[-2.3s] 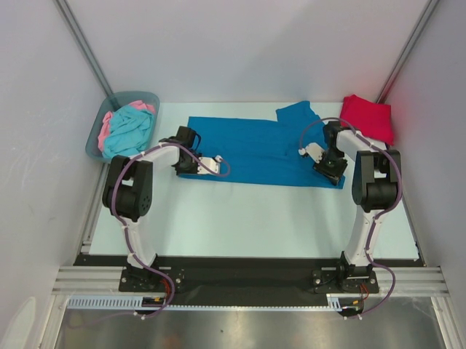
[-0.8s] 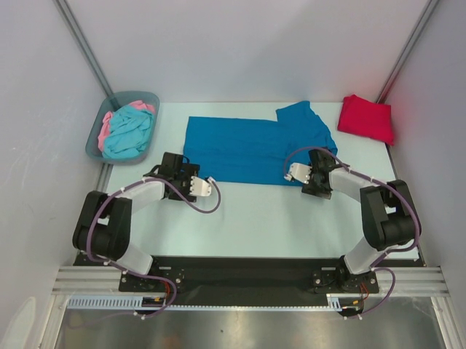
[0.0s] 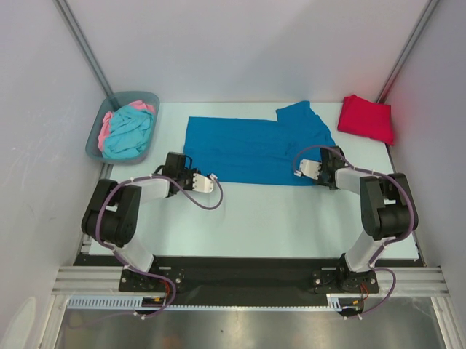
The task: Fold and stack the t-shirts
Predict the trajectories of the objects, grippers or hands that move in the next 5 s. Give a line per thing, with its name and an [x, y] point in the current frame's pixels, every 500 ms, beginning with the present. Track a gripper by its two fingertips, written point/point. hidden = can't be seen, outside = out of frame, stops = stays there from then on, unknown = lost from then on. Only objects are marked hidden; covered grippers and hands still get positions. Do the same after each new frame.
blue t-shirt: [264, 149] [264, 149] [260, 164] [257, 178] [256, 185] stops
robot's left gripper: [185, 174]/[184, 178] [183, 178]/[183, 178] [177, 191]/[177, 191] [171, 214]/[171, 214] [171, 214]/[166, 233] [166, 194]/[162, 219] [162, 131]/[179, 146] [158, 119]/[178, 125] [176, 121]/[194, 128] [177, 126]/[194, 135] [175, 144]/[188, 149]
robot's right gripper: [338, 181]/[340, 173] [338, 181]/[338, 181] [337, 194]/[337, 193] [337, 213]/[337, 212] [338, 227]/[338, 216] [341, 223]/[343, 197] [331, 149]/[351, 141] [315, 130]/[334, 126] [293, 125]/[310, 119] [293, 129]/[311, 122] [294, 134]/[312, 126]

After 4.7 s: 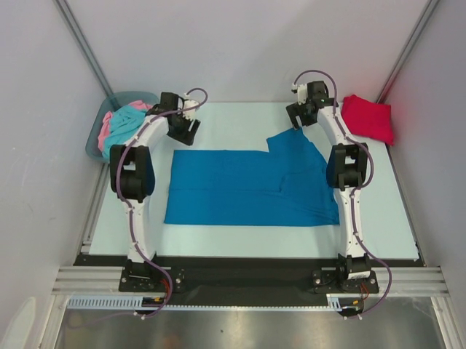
robot's left gripper: [178, 137]/[192, 143] [170, 147]/[183, 151] [169, 148]/[180, 152] [166, 147]/[177, 152] [168, 146]/[178, 152] [171, 148]/[181, 154] [174, 151]/[180, 154] [177, 153]/[177, 153] stops

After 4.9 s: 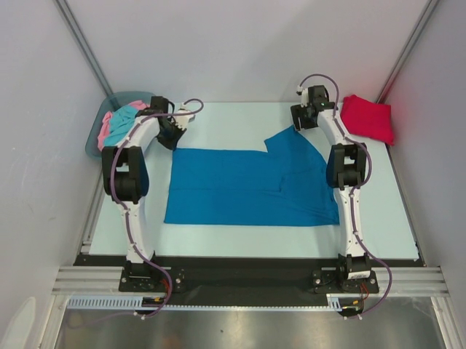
robot's left gripper: [176, 149]/[176, 149] [178, 147]/[178, 147] [180, 148]/[180, 148] [181, 148]/[181, 148] [182, 148]/[182, 148] [183, 148]/[183, 148] [183, 149]/[183, 149] [175, 149]/[175, 149] [169, 150]/[169, 150] [168, 153]/[168, 153] [167, 155]/[167, 155]
robot's right gripper: [295, 130]/[310, 127] [299, 128]/[313, 125] [295, 124]/[310, 122] [285, 126]/[298, 123] [288, 127]/[299, 125] [293, 127]/[293, 127] [298, 125]/[298, 125] [313, 124]/[313, 124] [315, 152]/[315, 152] [326, 152]/[326, 152] [330, 163]/[330, 163]

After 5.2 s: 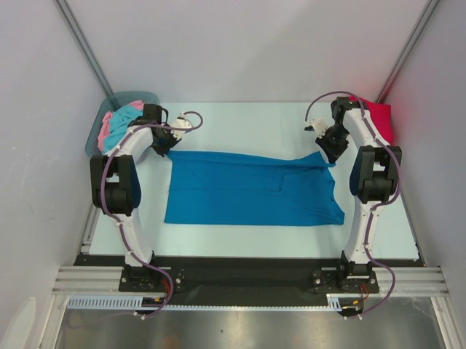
robot's left gripper: [167, 152]/[167, 152] [165, 141]/[165, 141] [166, 142]/[166, 142] [168, 149]/[168, 149] [172, 161]/[172, 161] [174, 170]/[174, 170] [173, 179]/[173, 179] [171, 179]/[171, 179] [170, 184]/[170, 184] [170, 189]/[170, 189] [170, 192]/[170, 192]
robot's right gripper: [332, 163]/[332, 163] [333, 162]/[333, 162] [322, 155]/[322, 155] [326, 167]/[326, 167] [323, 178]/[323, 178] [324, 185]/[324, 185] [330, 190]/[330, 190] [331, 190]/[331, 190] [332, 195]/[332, 195] [332, 199]/[332, 199] [332, 201]/[332, 201]

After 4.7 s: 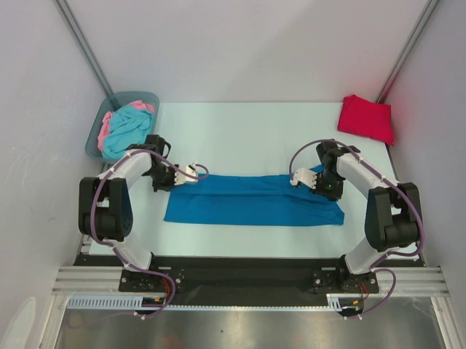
blue t-shirt: [256, 199] [256, 199] [256, 199] [256, 199] [256, 199] [256, 199] [256, 199] [256, 199] [256, 198] [257, 195] [258, 187]
robot's left gripper: [169, 191]/[169, 191] [171, 194]/[171, 194] [171, 194]/[171, 195] [169, 188]/[168, 199] [175, 149]/[178, 161] [186, 165]/[188, 172] [187, 173]/[189, 181] [185, 172]/[187, 179] [185, 174]/[186, 180] [185, 177]/[185, 177] [184, 174]/[184, 174]
robot's right gripper: [333, 200]/[333, 200] [331, 203]/[331, 203] [327, 204]/[327, 204] [329, 210]/[329, 198] [321, 173]/[325, 163] [313, 165]/[316, 159] [311, 174]/[316, 164] [318, 176]/[324, 165] [319, 175]/[324, 166] [321, 171]/[321, 171] [321, 161]/[321, 161]

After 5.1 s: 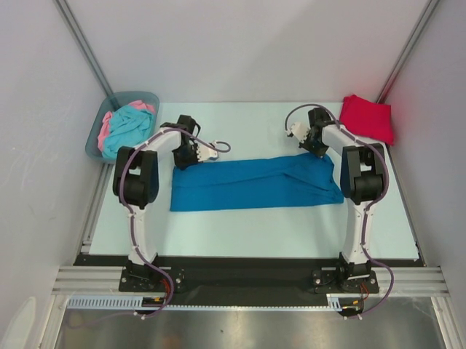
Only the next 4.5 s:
blue t-shirt: [258, 183] [254, 170] stops
robot's left gripper: [183, 169]/[183, 169] [182, 148]/[183, 155] [175, 139]/[178, 160] [175, 143]/[180, 164] [179, 145]/[183, 166] stops
robot's right gripper: [320, 156]/[320, 155] [314, 148]/[319, 141] [306, 143]/[312, 135] [299, 157]/[302, 153] [294, 156]/[298, 151] [292, 159]/[294, 156] [292, 156]/[292, 156] [291, 152]/[292, 151] [291, 154]/[291, 154] [288, 161]/[288, 161]

